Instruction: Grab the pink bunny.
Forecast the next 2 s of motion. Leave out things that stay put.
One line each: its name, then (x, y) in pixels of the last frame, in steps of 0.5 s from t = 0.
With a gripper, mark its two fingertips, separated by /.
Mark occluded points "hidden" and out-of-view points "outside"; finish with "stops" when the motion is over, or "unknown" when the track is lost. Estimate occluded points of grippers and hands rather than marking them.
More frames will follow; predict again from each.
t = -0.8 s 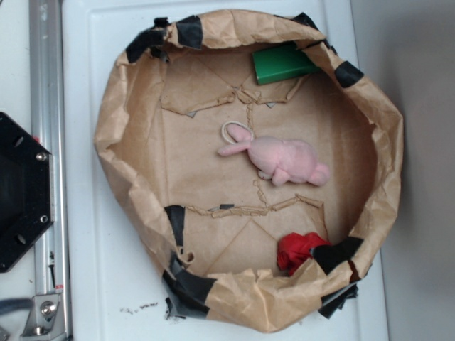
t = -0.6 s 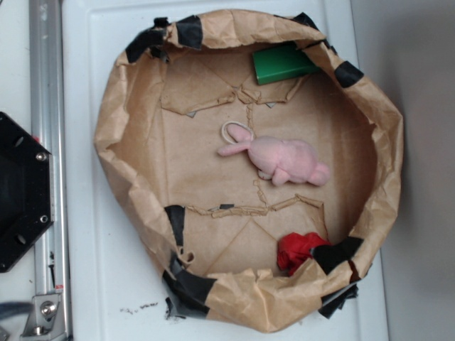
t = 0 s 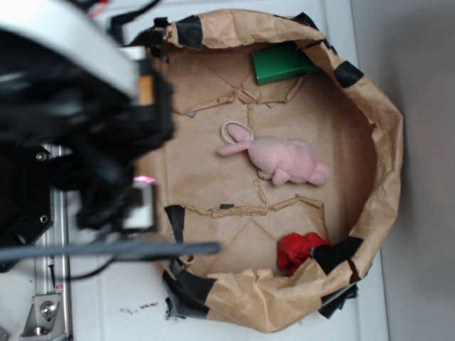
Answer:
pink plush bunny: (280, 158) (280, 158) hidden (293, 159) (239, 139)
robot's right gripper: (138, 112)/(134, 207) (292, 115)/(286, 187) (288, 163)/(265, 221) (297, 165)/(283, 206) (244, 140)/(234, 192)

